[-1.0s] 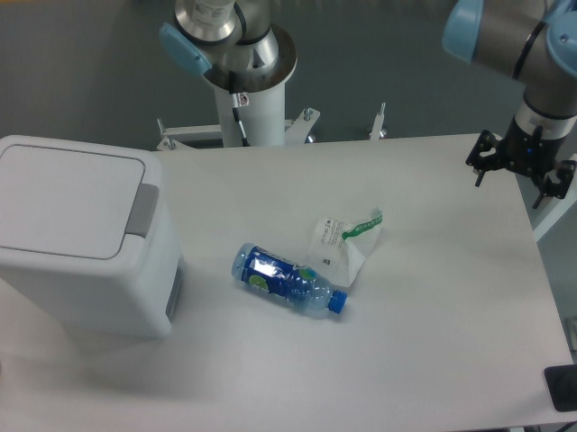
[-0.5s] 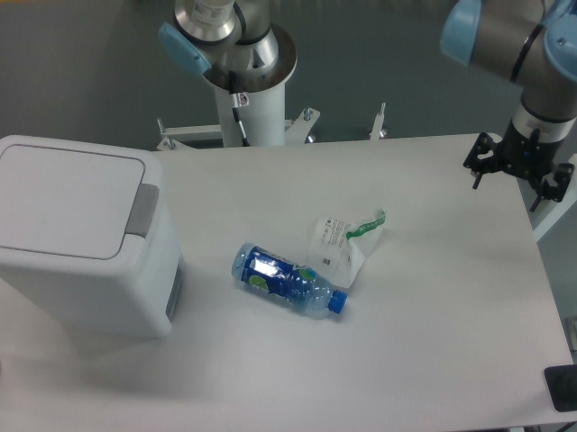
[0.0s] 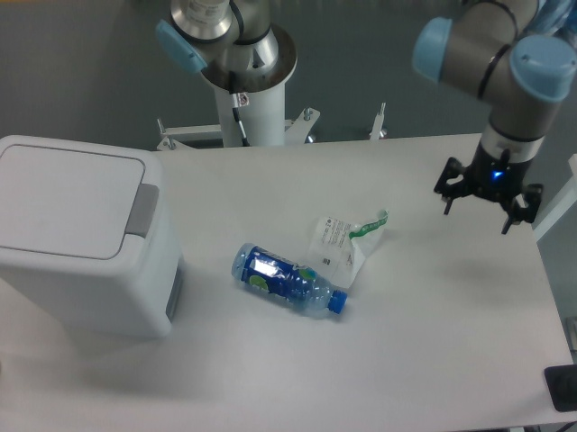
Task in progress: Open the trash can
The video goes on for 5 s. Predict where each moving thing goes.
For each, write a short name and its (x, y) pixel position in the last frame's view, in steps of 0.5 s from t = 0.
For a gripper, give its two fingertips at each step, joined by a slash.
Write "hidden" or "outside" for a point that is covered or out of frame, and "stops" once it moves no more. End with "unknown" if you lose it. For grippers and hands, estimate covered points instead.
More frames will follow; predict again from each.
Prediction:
gripper: (503, 228)/(449, 211) (445, 253)/(390, 238) (354, 259)/(295, 243) (259, 253)/(196, 236) (224, 234)/(156, 218) (219, 223)/(155, 206) (218, 228)/(155, 212) (218, 229)/(156, 213) (219, 230)/(156, 215) (238, 229)/(172, 214) (350, 227)/(286, 217)

